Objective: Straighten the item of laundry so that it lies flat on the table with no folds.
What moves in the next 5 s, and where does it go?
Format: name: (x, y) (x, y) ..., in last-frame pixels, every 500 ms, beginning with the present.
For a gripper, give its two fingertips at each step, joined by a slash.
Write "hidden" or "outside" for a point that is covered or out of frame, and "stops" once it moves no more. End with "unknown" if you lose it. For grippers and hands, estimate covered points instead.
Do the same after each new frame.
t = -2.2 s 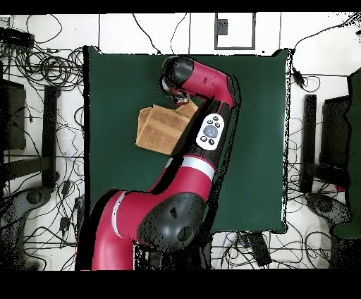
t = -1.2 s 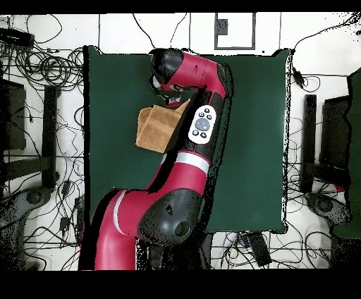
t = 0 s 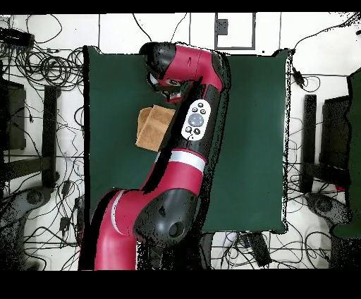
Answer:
gripper: (177, 93)/(179, 103) (177, 93)/(179, 103) (178, 95)/(180, 104) (181, 98)/(183, 108) (182, 102)/(184, 111) (182, 103)/(184, 112) (183, 112)/(185, 121) (186, 114)/(188, 123) (189, 114)/(190, 123) (191, 116)/(192, 125) (192, 117)/(194, 126)

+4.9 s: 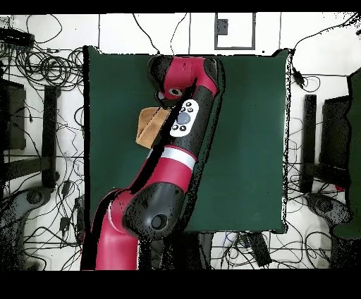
gripper: (192, 117)/(193, 126) (192, 117)/(194, 126) (193, 117)/(194, 125) (193, 117)/(194, 125) (193, 116)/(195, 125) (196, 116)/(197, 124) (198, 115)/(199, 124) (197, 114)/(199, 123) (197, 112)/(199, 121) (197, 111)/(199, 120) (198, 114)/(198, 115)

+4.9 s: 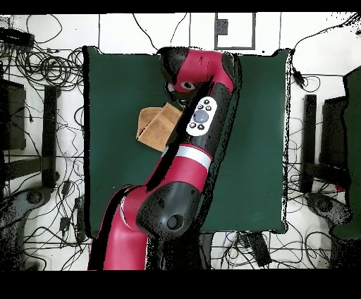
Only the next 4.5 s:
brown towel: (171, 128) (171, 128) (171, 128) (176, 121) (187, 106) (197, 96) (199, 95) (215, 78) (210, 103) (210, 120)
gripper: (198, 113)/(199, 117) (198, 115)/(198, 115) (198, 114)/(198, 114) (200, 110)/(200, 110) (215, 95)/(215, 95) (227, 86)/(227, 86) (224, 82)/(224, 82) (245, 70)/(245, 70) (233, 112)/(233, 112) (234, 134)/(234, 134)

